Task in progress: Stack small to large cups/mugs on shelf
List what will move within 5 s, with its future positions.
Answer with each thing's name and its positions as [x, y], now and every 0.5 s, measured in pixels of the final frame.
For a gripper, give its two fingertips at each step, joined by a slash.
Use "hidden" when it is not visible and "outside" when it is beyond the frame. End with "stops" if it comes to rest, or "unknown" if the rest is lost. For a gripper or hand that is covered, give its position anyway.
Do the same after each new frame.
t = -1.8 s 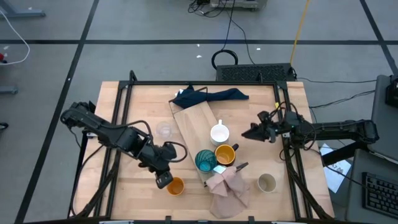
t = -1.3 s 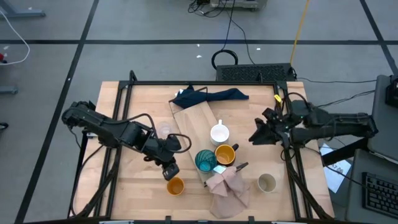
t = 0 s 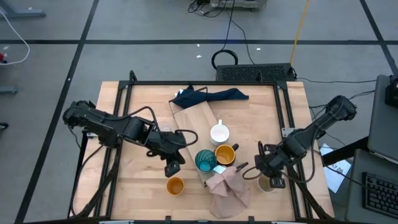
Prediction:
tall beige cup: [266, 183] [266, 183] [266, 183] [266, 183] [264, 180] [256, 178] [245, 178] [237, 185] [225, 184] [222, 180] [220, 175]
robot's left gripper: [184, 161]/[184, 163] [184, 162]/[184, 163] [185, 161]/[185, 162] [185, 161]/[185, 162] [185, 162]/[185, 163] [197, 155]/[199, 160] [203, 166]/[203, 170] [210, 182]/[209, 185] [211, 181]/[210, 184] [209, 184]/[210, 185] [211, 180]/[213, 181]
robot's right gripper: [268, 176]/[267, 171] [266, 175]/[265, 171] [268, 176]/[267, 171] [267, 176]/[267, 176] [268, 171]/[268, 171] [253, 162]/[253, 162] [245, 166]/[245, 166] [234, 174]/[234, 174] [223, 173]/[223, 173] [221, 170]/[221, 170] [217, 162]/[217, 162]

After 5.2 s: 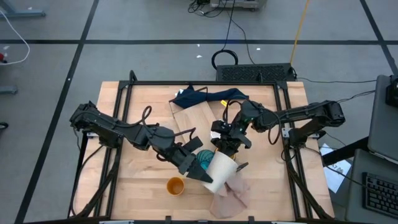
tall beige cup: [219, 172] [220, 174] [221, 174] [221, 175] [220, 175] [220, 175] [220, 175] [211, 161] [198, 138] [184, 116] [181, 111]
robot's left gripper: [212, 179]/[213, 181] [214, 181]/[215, 183] [218, 184]/[218, 185] [218, 184]/[218, 185] [218, 184]/[218, 185] [218, 185]/[217, 186] [218, 187]/[216, 189] [223, 173]/[219, 178] [208, 140]/[206, 149] [179, 107]/[185, 119] [178, 112]/[186, 122]
robot's right gripper: [217, 162]/[217, 162] [213, 163]/[213, 163] [210, 161]/[210, 161] [210, 161]/[210, 161] [212, 160]/[210, 160] [215, 154]/[211, 155] [212, 137]/[209, 138] [222, 124]/[217, 125] [243, 109]/[238, 110] [246, 105]/[241, 105] [246, 104]/[241, 104]

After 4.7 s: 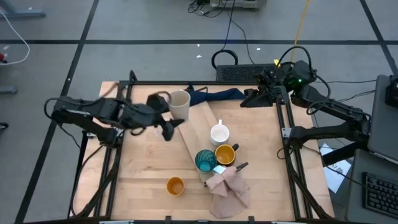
tall beige cup: [179, 106] [182, 113] [184, 121] [189, 129] [194, 128] [199, 127] [196, 126] [195, 131] [193, 135] [191, 135] [193, 138]
robot's left gripper: [177, 109]/[184, 120] [177, 114]/[186, 124] [180, 120]/[189, 130] [182, 130]/[192, 138] [191, 130]/[199, 140] [192, 124]/[199, 135] [194, 127]/[200, 136] [191, 131]/[196, 141] [191, 137]/[193, 147] [190, 134]/[191, 145] [193, 138]/[194, 148]
robot's right gripper: [247, 105]/[241, 105] [246, 104]/[241, 104] [248, 107]/[243, 107] [251, 109]/[245, 109] [257, 108]/[251, 108] [261, 107]/[255, 107] [262, 107]/[256, 107] [259, 101]/[252, 101] [254, 89]/[248, 90] [251, 85]/[246, 86] [248, 85]/[243, 86]

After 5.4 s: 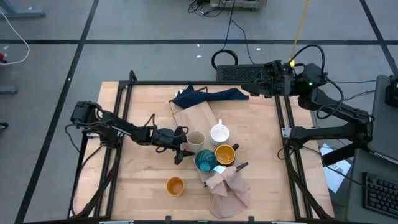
tall beige cup: [195, 142] [196, 142] [199, 143] [201, 145] [201, 147] [200, 150] [200, 148] [200, 146] [200, 144] [201, 142] [201, 138]
robot's left gripper: [194, 144]/[195, 154] [195, 144]/[196, 154] [196, 142]/[196, 154] [193, 142]/[194, 153] [192, 144]/[194, 155] [189, 149]/[189, 159] [189, 145]/[190, 155] [186, 145]/[187, 156] [185, 137]/[186, 149] [188, 129]/[188, 141] [194, 132]/[193, 145]
robot's right gripper: [247, 86]/[242, 86] [247, 86]/[242, 87] [247, 86]/[242, 87] [246, 86]/[242, 87] [246, 86]/[241, 87] [246, 87]/[241, 87] [245, 93]/[241, 93] [245, 94]/[241, 94] [247, 101]/[242, 101] [248, 110]/[242, 109] [248, 112]/[243, 110]

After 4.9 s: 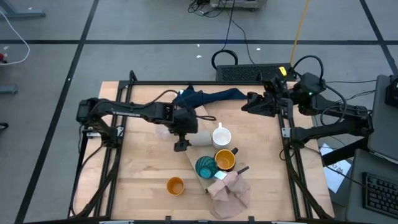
tall beige cup: [200, 138] [202, 139] [202, 138] [203, 137] [203, 138] [204, 138] [204, 138] [201, 135] [198, 132] [194, 133] [187, 138]
white mug: [221, 137] [224, 137] [225, 137] [226, 137] [229, 136] [235, 135] [240, 134] stops
robot's left gripper: [192, 132]/[191, 145] [195, 131]/[195, 143] [195, 130]/[196, 142] [196, 131]/[197, 143] [196, 133]/[197, 144] [196, 135]/[197, 144] [195, 135]/[196, 144] [197, 130]/[198, 140] [196, 128]/[199, 138] [187, 135]/[193, 144] [183, 142]/[186, 152]
robot's right gripper: [248, 111]/[243, 109] [249, 117]/[243, 115] [248, 121]/[242, 119] [250, 120]/[243, 118] [250, 119]/[243, 118] [249, 120]/[243, 118] [250, 121]/[243, 119] [250, 125]/[244, 123] [252, 127]/[245, 126] [248, 126]/[242, 125] [250, 95]/[245, 94]

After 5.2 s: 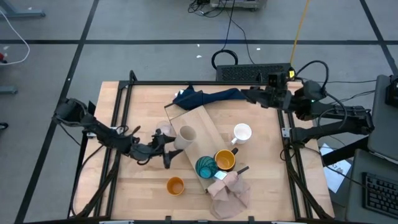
tall beige cup: [185, 138] [187, 141] [199, 149] [198, 149] [197, 149] [195, 150] [194, 151] [194, 151] [194, 149] stops
robot's left gripper: [180, 140]/[183, 151] [182, 143]/[184, 153] [194, 151]/[196, 161] [194, 152]/[196, 161] [193, 151]/[195, 162] [193, 152]/[195, 163] [193, 151]/[195, 163] [193, 149]/[196, 164] [192, 152]/[193, 168] [189, 145]/[191, 161] [182, 147]/[184, 162]
robot's right gripper: [247, 91]/[242, 90] [242, 91]/[237, 91] [241, 91]/[237, 91] [240, 91]/[236, 91] [240, 91]/[236, 91] [240, 92]/[236, 92] [240, 92]/[236, 92] [240, 92]/[236, 92] [240, 91]/[236, 91] [240, 90]/[236, 90] [235, 96]/[232, 96]

